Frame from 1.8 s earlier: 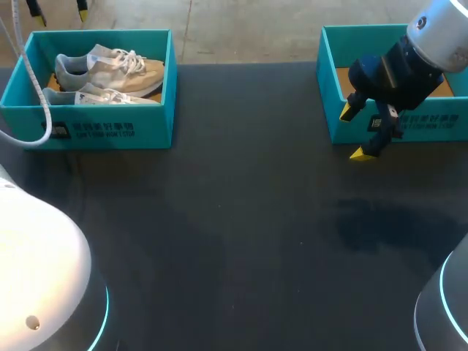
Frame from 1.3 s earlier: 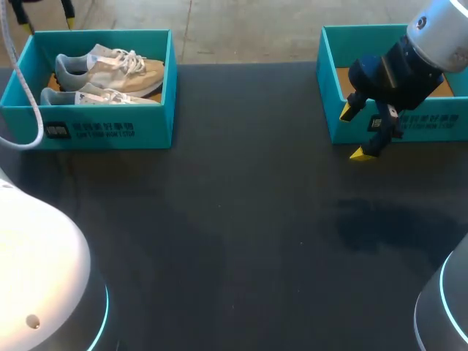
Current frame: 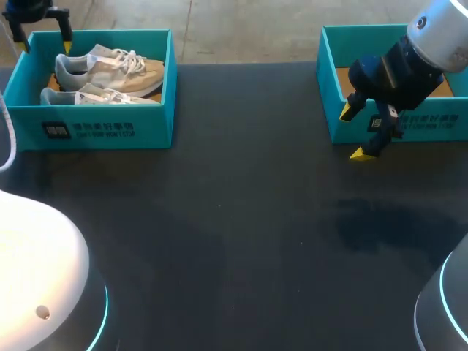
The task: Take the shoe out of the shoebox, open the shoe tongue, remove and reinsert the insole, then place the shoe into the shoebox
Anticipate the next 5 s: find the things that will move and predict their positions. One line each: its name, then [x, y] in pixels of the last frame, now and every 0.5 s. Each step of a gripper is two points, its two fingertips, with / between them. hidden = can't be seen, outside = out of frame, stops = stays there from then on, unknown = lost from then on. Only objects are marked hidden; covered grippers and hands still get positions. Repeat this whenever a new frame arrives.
white sneaker with black N logo: [102, 110] [102, 110] [102, 110] [102, 110] [101, 110] [99, 109] [95, 103] [91, 93] [82, 67] [78, 37] [75, 30]
robot's left gripper: [65, 52]/[29, 52] [58, 67]/[27, 66] [56, 82]/[29, 80] [55, 98]/[33, 96] [54, 109]/[34, 107] [54, 114]/[35, 113] [47, 115]/[41, 114] [36, 97]/[31, 97] [24, 68]/[17, 67] [15, 37]/[8, 35] [12, 31]/[5, 30]

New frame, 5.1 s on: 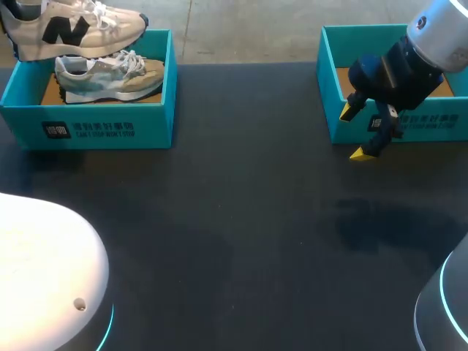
white sneaker with black N logo: [74, 30] [75, 34] [83, 48] [109, 74] [145, 103] [196, 143] [230, 170] [247, 185] [255, 199] [257, 213] [257, 225]
robot's left gripper: [12, 31]/[5, 30] [13, 35]/[7, 34] [16, 47]/[8, 46] [40, 76]/[32, 75] [71, 104]/[63, 103] [117, 138]/[109, 137] [151, 168]/[143, 167] [172, 181]/[164, 180] [183, 197]/[176, 196] [191, 216]/[185, 215] [191, 221]/[184, 220]

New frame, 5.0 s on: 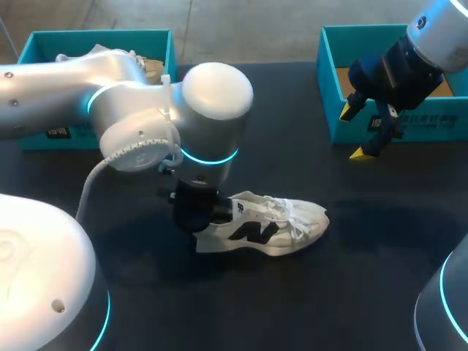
robot's left gripper: [191, 221]/[184, 220] [200, 224]/[183, 221] [214, 212]/[173, 212] [194, 186]/[152, 199] [163, 190]/[125, 213] [139, 190]/[108, 221] [133, 187]/[107, 222] [119, 189]/[105, 227] [115, 188]/[108, 223] [114, 188]/[107, 223] [119, 187]/[114, 222]

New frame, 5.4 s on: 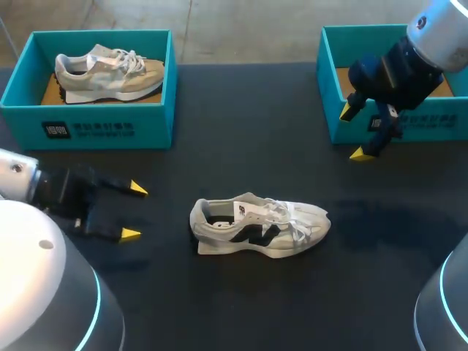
robot's left gripper: [144, 197]/[139, 233] [167, 207]/[164, 243] [168, 210]/[165, 246] [177, 209]/[174, 245] [194, 213]/[192, 247] [206, 213]/[204, 246] [212, 214]/[211, 247] [215, 216]/[214, 246] stops
robot's right gripper: [355, 158]/[345, 123] [355, 158]/[345, 123] [355, 158]/[345, 123] [355, 158]/[345, 123] [355, 158]/[345, 123] [355, 158]/[345, 123] [355, 158]/[345, 123] [355, 158]/[345, 123] [355, 158]/[345, 123] [355, 158]/[345, 123] [348, 149]/[343, 113]

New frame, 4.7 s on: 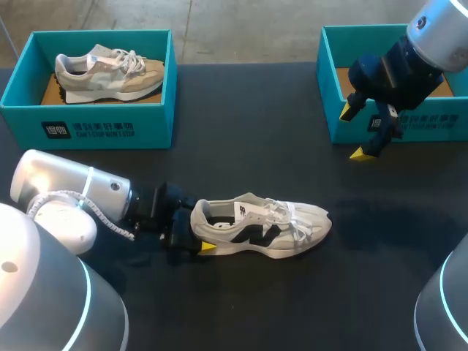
robot's right gripper: [355, 158]/[345, 123] [331, 139]/[335, 104] [288, 144]/[313, 116] [237, 161]/[272, 140] [220, 171]/[258, 151] [222, 168]/[261, 150] [237, 177]/[281, 170] [226, 191]/[269, 184] [225, 204]/[265, 195] [229, 214]/[267, 203] [239, 218]/[276, 205]

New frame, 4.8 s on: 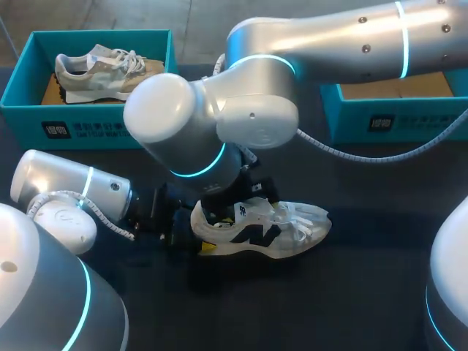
robot's right gripper: [234, 218]/[272, 206] [243, 216]/[280, 204] [253, 209]/[290, 198] [266, 199]/[279, 196] [280, 192]/[281, 192] [300, 194]/[301, 194] [320, 201]/[321, 201] [327, 207]/[331, 207] [307, 207]/[341, 205] [290, 197]/[328, 181] [279, 185]/[308, 157]

